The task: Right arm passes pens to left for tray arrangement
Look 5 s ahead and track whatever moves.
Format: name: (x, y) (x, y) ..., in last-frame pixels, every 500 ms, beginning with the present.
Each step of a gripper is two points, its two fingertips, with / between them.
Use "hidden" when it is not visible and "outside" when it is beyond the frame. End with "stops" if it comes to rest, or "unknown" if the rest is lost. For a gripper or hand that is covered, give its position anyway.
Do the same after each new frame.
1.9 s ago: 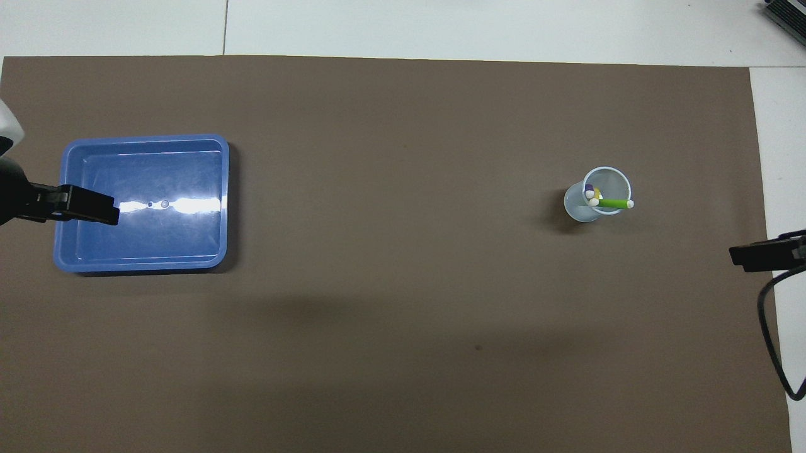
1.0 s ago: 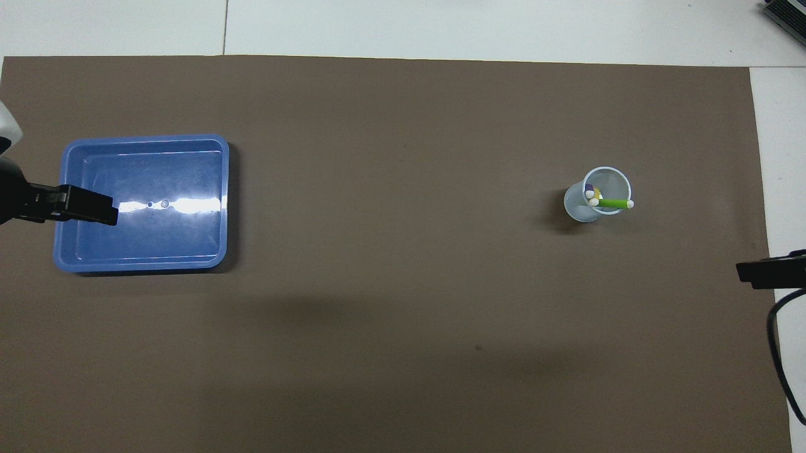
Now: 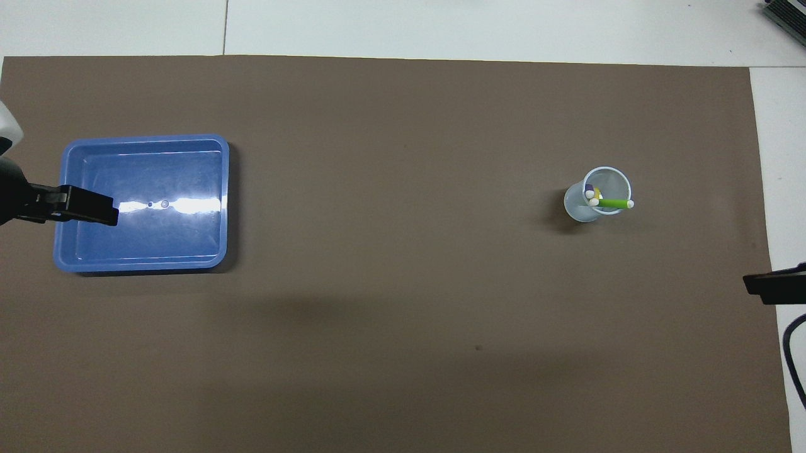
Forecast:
robot's right gripper: outside/(754, 286) outside/(756, 269) (756, 208)/(701, 219) (674, 180)/(629, 190) (663, 194)/(625, 216) (659, 195)/(629, 213) (647, 186)/(620, 202) (637, 193)/(614, 207) (633, 197)/(616, 207) stops

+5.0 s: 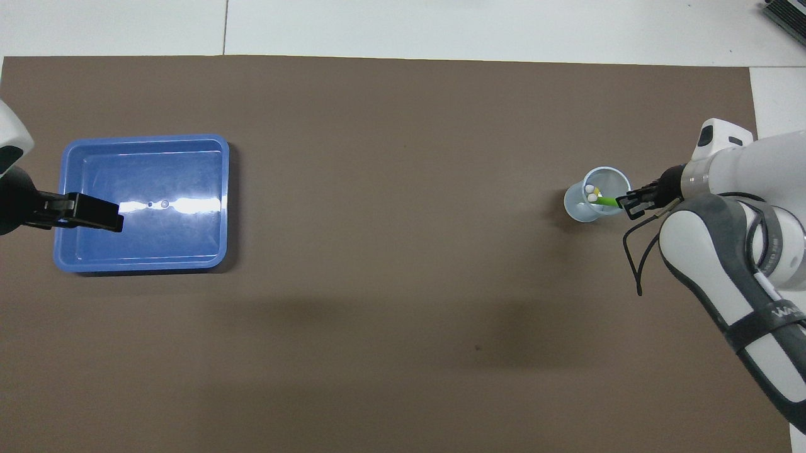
green pen: (606, 200) (609, 195) (619, 191) (623, 185) (577, 173) (473, 160) (378, 157) (378, 169) (377, 171) (366, 173) (354, 174)
yellow pen: (594, 194) (614, 191) (608, 198) (597, 200) (598, 200) (598, 200) hidden hidden hidden hidden hidden
robot's left gripper: (116, 223)/(49, 221) (116, 223)/(49, 222) (116, 223)/(49, 221) (112, 221)/(50, 221) (118, 219)/(60, 213) (140, 210)/(88, 188) (171, 209)/(129, 176) (194, 201)/(158, 168) (246, 178)/(214, 137) (259, 178)/(223, 162) (271, 179)/(238, 197)
robot's right gripper: (628, 200)/(620, 204) (629, 197)/(622, 202) (645, 192)/(638, 197) (659, 185)/(651, 189) (619, 178)/(611, 180) (490, 166)/(480, 164) (400, 173)/(391, 169) (400, 182)/(390, 178) (405, 183)/(394, 181) (389, 180)/(378, 179) (376, 186)/(365, 185)

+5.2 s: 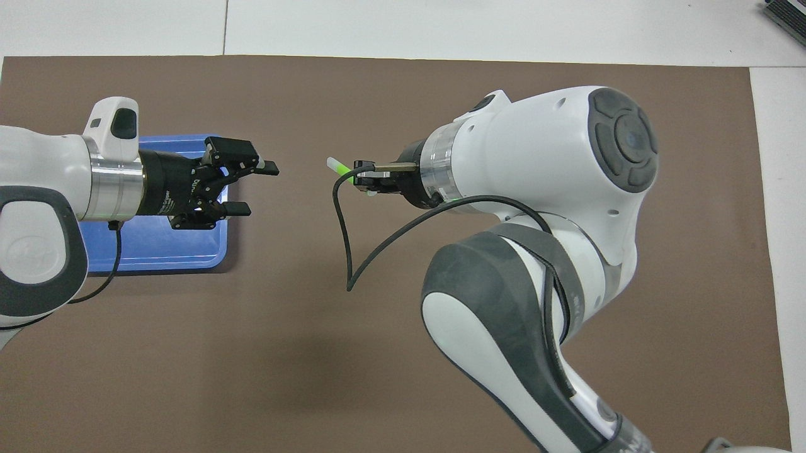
green pen: (349, 175) (346, 174) (333, 175) (319, 177) (318, 177) (316, 180) (315, 183) (300, 189) (260, 196) (200, 197) (137, 194)
robot's left gripper: (274, 169)/(247, 206) (280, 159)/(266, 210) (326, 153)/(320, 202) (325, 155)/(320, 195) (325, 159)/(320, 194) (324, 169)/(321, 189) (324, 175)/(322, 186) (318, 177)/(316, 187) (262, 188)/(257, 196) (197, 194)/(189, 198) (142, 192)/(133, 193)
robot's right gripper: (376, 186)/(365, 184) (376, 186)/(365, 184) (357, 190)/(346, 189) (347, 193)/(336, 191) (347, 192)/(336, 191) (347, 192)/(336, 191) (348, 190)/(337, 189) (372, 189)/(326, 182) (486, 166)/(430, 161) (611, 161)/(560, 167) (645, 189)/(598, 205)

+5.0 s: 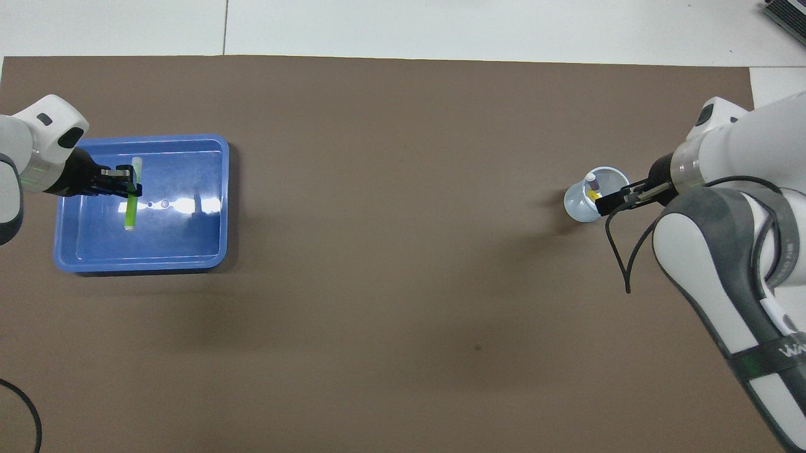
green pen: (132, 194) (108, 184) (100, 191) (103, 201) (105, 201) (100, 203) (99, 204) (96, 204) (91, 204) stops
robot's left gripper: (138, 190)/(129, 191) (114, 180)/(105, 179) (106, 191)/(98, 191) (105, 199)/(97, 199) (107, 199)/(99, 199) (102, 200)/(94, 200) (105, 200)/(90, 201) (115, 199)/(71, 200) (118, 193)/(73, 194) (123, 192)/(76, 194) (132, 190)/(84, 193)
robot's right gripper: (647, 192)/(600, 209) (627, 215)/(591, 231) (629, 208)/(598, 224) (617, 206)/(591, 221) (618, 204)/(594, 217) (618, 203)/(597, 214) (615, 205)/(598, 214) (613, 206)/(599, 213) (612, 206)/(599, 214) (610, 207)/(602, 211) (627, 197)/(618, 201)

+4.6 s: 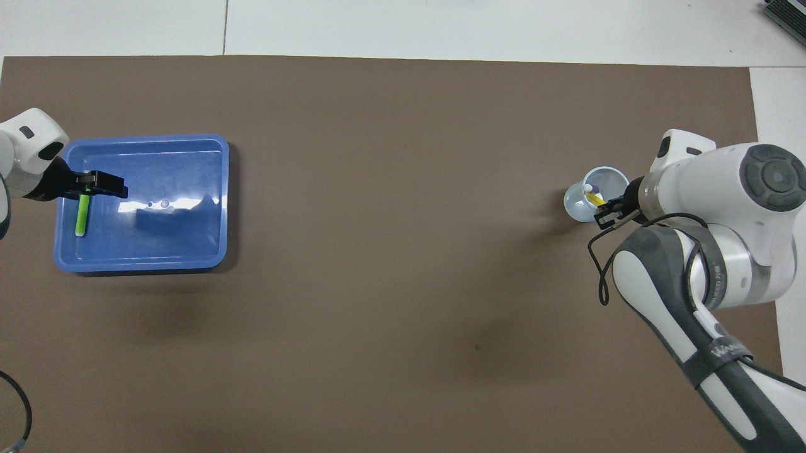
yellow pen: (598, 200) (613, 189) (623, 181) (579, 174) (492, 155) (416, 146) (379, 151) (362, 157) (355, 161) stops
robot's left gripper: (123, 193)/(77, 195) (135, 188)/(87, 192) (166, 189)/(115, 197) (188, 188)/(136, 201) (236, 176)/(195, 207) (288, 151)/(260, 201) (324, 120)/(306, 174) (341, 117)/(327, 168) (367, 142)/(352, 182) (369, 156)/(362, 175) (366, 160)/(363, 169)
robot's right gripper: (611, 206)/(602, 210) (635, 194)/(626, 198) (648, 186)/(639, 191) (610, 182)/(600, 184) (521, 164)/(512, 162) (428, 156)/(419, 151) (382, 171)/(373, 166) (378, 174)/(369, 168) stops

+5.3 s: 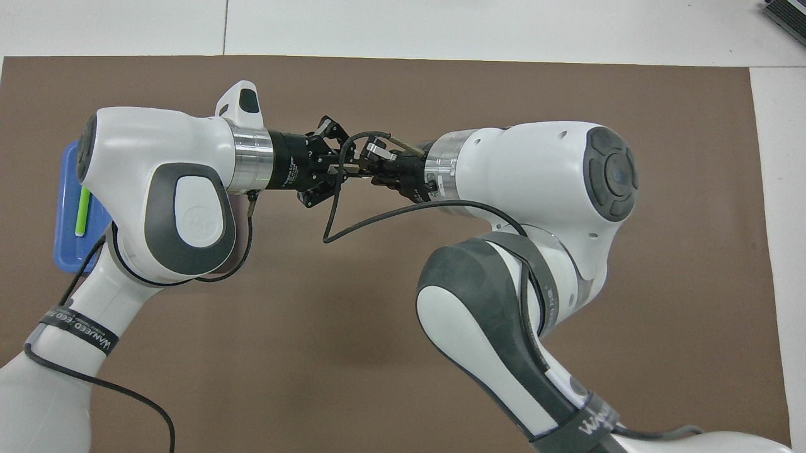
yellow pen: (354, 164) (362, 159) (314, 152) (256, 149) (194, 161) (139, 184) (130, 207) (131, 210) (132, 209) (133, 211) (140, 215)
robot's left gripper: (366, 160)/(363, 169) (362, 158)/(359, 167) (319, 152)/(315, 160) (234, 156)/(228, 159) (176, 171)/(169, 172) (132, 196)/(125, 195) (123, 222)/(116, 222) (124, 225)/(117, 225) (128, 221)/(120, 222) (130, 223)/(120, 223) (142, 224)/(101, 226)
robot's right gripper: (375, 178)/(364, 170) (396, 179)/(380, 169) (495, 169)/(465, 156) (584, 164)/(554, 165) (600, 182)/(571, 191) (608, 194)/(580, 204) (609, 200)/(582, 209) (606, 200)/(582, 208) (602, 200)/(580, 207) (606, 198)/(587, 205) (604, 199)/(590, 204)

